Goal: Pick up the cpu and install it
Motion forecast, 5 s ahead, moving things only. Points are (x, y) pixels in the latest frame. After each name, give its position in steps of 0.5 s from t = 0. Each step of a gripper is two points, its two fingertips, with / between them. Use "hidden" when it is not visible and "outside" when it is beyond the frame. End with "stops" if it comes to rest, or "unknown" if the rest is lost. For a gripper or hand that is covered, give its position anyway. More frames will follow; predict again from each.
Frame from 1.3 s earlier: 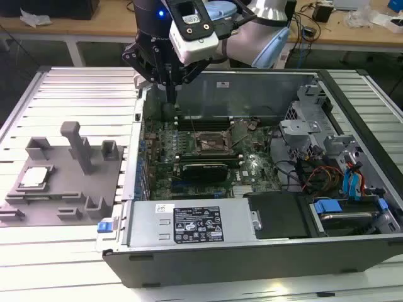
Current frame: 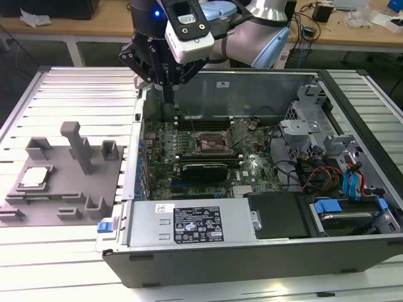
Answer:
gripper: (170, 103)/(170, 103) (166, 103)/(166, 103) (161, 103)/(160, 103) (156, 103)/(156, 103) (153, 103)/(152, 103) (146, 103)/(146, 103) (140, 103)/(140, 103) (136, 103)/(136, 103) (132, 103)/(131, 103) (126, 103)/(126, 103) (122, 103)/(122, 103)

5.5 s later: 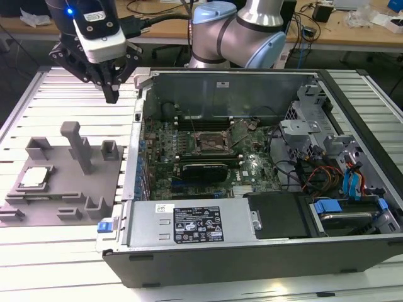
gripper: (116, 103)/(115, 103) (110, 104)/(110, 104) (103, 104)/(102, 104) (97, 104)/(96, 104) (90, 104)/(89, 104) (84, 104)/(84, 104) (76, 104)/(75, 104) (67, 104)/(67, 104) (59, 104)/(59, 104) (52, 104)/(52, 104) (41, 104)/(41, 104)

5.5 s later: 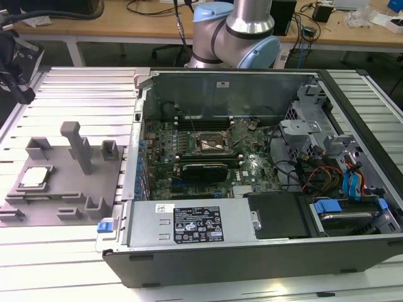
gripper: (33, 105)/(33, 105) (28, 107)/(28, 107) (28, 112)/(27, 112) (30, 119)/(29, 119) (29, 124)/(29, 124) (26, 129)/(26, 129) (25, 133)/(25, 133) (25, 137)/(24, 137) stops

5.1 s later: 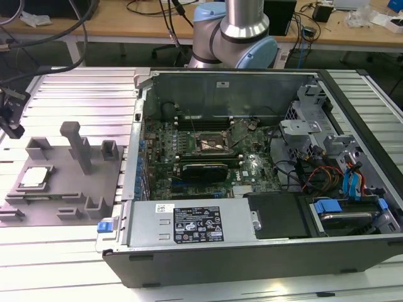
gripper: (23, 138)/(23, 138) (25, 144)/(25, 144) (27, 151)/(26, 151) (28, 157)/(28, 157) (30, 163)/(29, 163) (30, 167)/(30, 167) (32, 171)/(32, 171) (34, 174)/(34, 174) stops

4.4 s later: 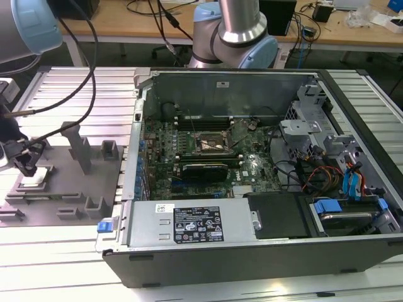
gripper: (36, 175)/(36, 175) (36, 177)/(36, 177) (36, 177)/(36, 177) (41, 177)/(31, 177) (46, 176)/(24, 176) (47, 177)/(24, 176) (48, 178)/(25, 177) (50, 178)/(27, 178) stops

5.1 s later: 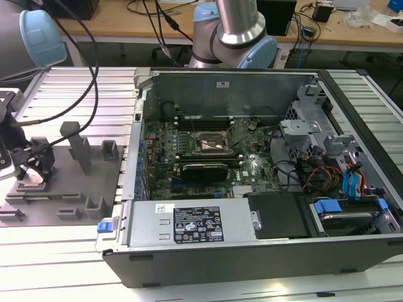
square silver CPU: (35, 176) (34, 176) (34, 176) (34, 176) (33, 176) (30, 173) (27, 170) (22, 165) (21, 163) (18, 160) (16, 157)
gripper: (51, 178)/(28, 178) (52, 179)/(28, 178) (51, 179)/(29, 179) (50, 179)/(30, 179) (50, 178)/(29, 178) (47, 175)/(26, 174) (45, 171)/(23, 171) (42, 167)/(20, 167) (40, 164)/(18, 164) (39, 162)/(16, 162) (36, 159)/(14, 159)

